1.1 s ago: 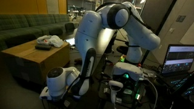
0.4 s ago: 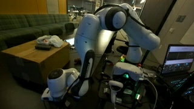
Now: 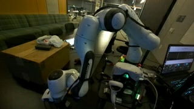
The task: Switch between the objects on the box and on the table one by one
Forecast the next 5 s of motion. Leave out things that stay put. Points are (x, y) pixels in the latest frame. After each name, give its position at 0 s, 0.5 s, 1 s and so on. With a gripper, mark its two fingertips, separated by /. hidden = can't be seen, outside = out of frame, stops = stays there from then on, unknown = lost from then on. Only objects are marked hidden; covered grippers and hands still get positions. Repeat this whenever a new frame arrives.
dark rectangular eraser: (63, 107) (63, 107) (63, 107) (62, 104) (60, 96) (56, 81) (52, 65) (45, 54) (39, 52) (38, 54) (37, 54)
gripper: (59, 106)/outside (60, 108)/outside (60, 108)/outside (60, 104)/outside (59, 95)/(62, 101) (56, 79)/(58, 85) (53, 63)/(54, 68) (47, 50)/(46, 54) (42, 50)/(40, 54) (40, 52)/(38, 56) (40, 48)/(35, 55)

